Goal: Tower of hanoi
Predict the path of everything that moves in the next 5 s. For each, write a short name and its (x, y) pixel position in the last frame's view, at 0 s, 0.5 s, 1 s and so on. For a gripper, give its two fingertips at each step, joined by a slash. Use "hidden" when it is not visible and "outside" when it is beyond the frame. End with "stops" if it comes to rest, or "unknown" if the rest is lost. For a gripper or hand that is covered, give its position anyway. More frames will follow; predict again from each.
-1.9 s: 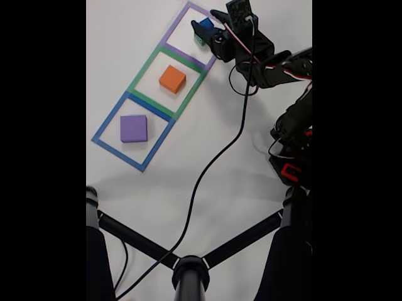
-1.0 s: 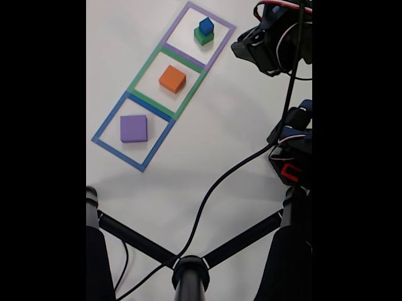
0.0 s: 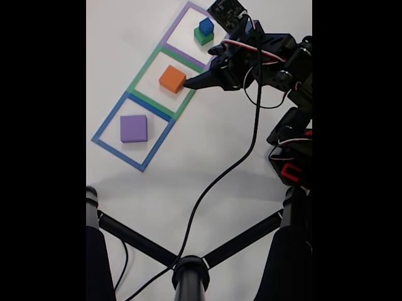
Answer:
orange cube: (173, 79) (173, 79) (173, 79) (173, 79) (173, 79) (173, 79) (173, 79) (173, 79) (174, 79) (170, 69) (178, 54)
black robot gripper: (184, 85)/(209, 51) (174, 90)/(198, 56) (171, 94)/(194, 60) (169, 97)/(191, 64) (165, 100)/(186, 66) (161, 101)/(181, 68) (159, 101)/(179, 69) (161, 95)/(179, 70) (165, 91)/(180, 70) (162, 80)/(177, 61) (170, 66)/(186, 46)

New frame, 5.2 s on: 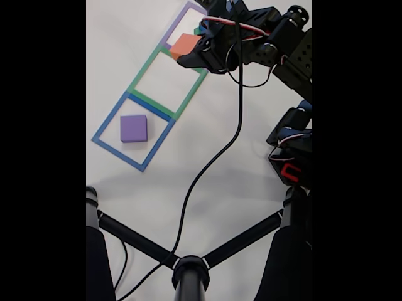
orange cube: (185, 48) (195, 71) (199, 93) (158, 106) (138, 117) (135, 120) (132, 124) (129, 124) (129, 124) (131, 125) (133, 126)
black robot gripper: (178, 60)/(193, 41) (187, 87)/(203, 54) (192, 112)/(203, 75) (153, 121)/(161, 92) (134, 130)/(142, 103) (131, 134)/(138, 108) (127, 136)/(134, 111) (124, 136)/(131, 111) (125, 136)/(131, 112) (127, 137)/(133, 112) (128, 138)/(134, 113)

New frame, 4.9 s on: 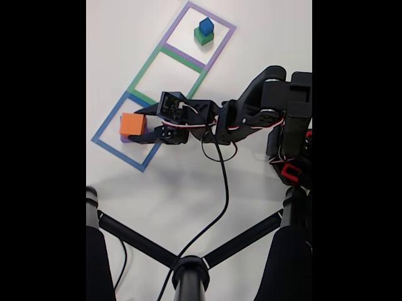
black robot gripper: (129, 137)/(134, 113) (127, 142)/(133, 112) (119, 129)/(125, 103) (160, 83)/(163, 75) (217, 47)/(222, 39) (248, 27)/(256, 19) (233, 28)/(251, 17) (205, 36)/(233, 21) (203, 33)/(231, 18) (195, 34)/(222, 19) (193, 31)/(216, 18)

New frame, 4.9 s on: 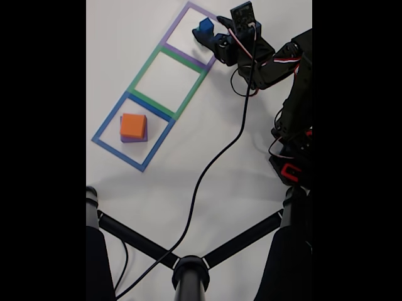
small blue cube: (207, 26) (207, 26) (209, 24) (210, 21) (215, 18) (226, 33) (217, 48) (198, 60) (177, 69) (174, 72) (174, 76)
black robot gripper: (193, 31)/(217, 18) (195, 30)/(213, 21) (201, 28)/(214, 20) (201, 25)/(215, 17) (207, 24)/(221, 14) (218, 43)/(232, 29) (210, 58)/(223, 43) (192, 69)/(204, 54) (171, 75)/(182, 62) (168, 77)/(178, 66) (167, 80)/(176, 68)

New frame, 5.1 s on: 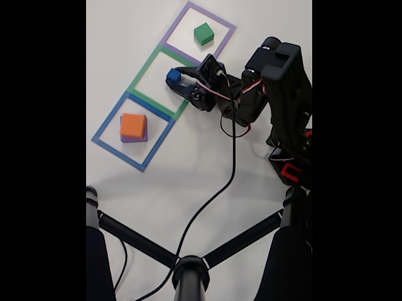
black robot gripper: (166, 80)/(176, 68) (180, 68)/(187, 59) (193, 56)/(198, 49) (213, 43)/(220, 35) (239, 28)/(250, 18) (233, 31)/(252, 18) (210, 42)/(239, 28) (201, 43)/(229, 28) (195, 42)/(222, 26) (196, 39)/(220, 26) (198, 35)/(217, 25)

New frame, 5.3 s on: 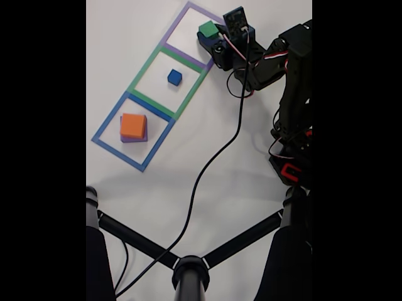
green cube: (209, 31) (220, 28) (226, 31) (208, 56) (190, 82) (160, 104) (145, 115) (134, 117) (132, 119) stops
black robot gripper: (199, 33)/(215, 24) (210, 33)/(226, 21) (216, 38)/(231, 23) (198, 66)/(212, 46) (181, 94)/(193, 70) (151, 115)/(159, 93) (136, 125)/(142, 104) (126, 127)/(131, 106) (123, 129)/(129, 108) (122, 132)/(128, 108) (121, 133)/(127, 108)

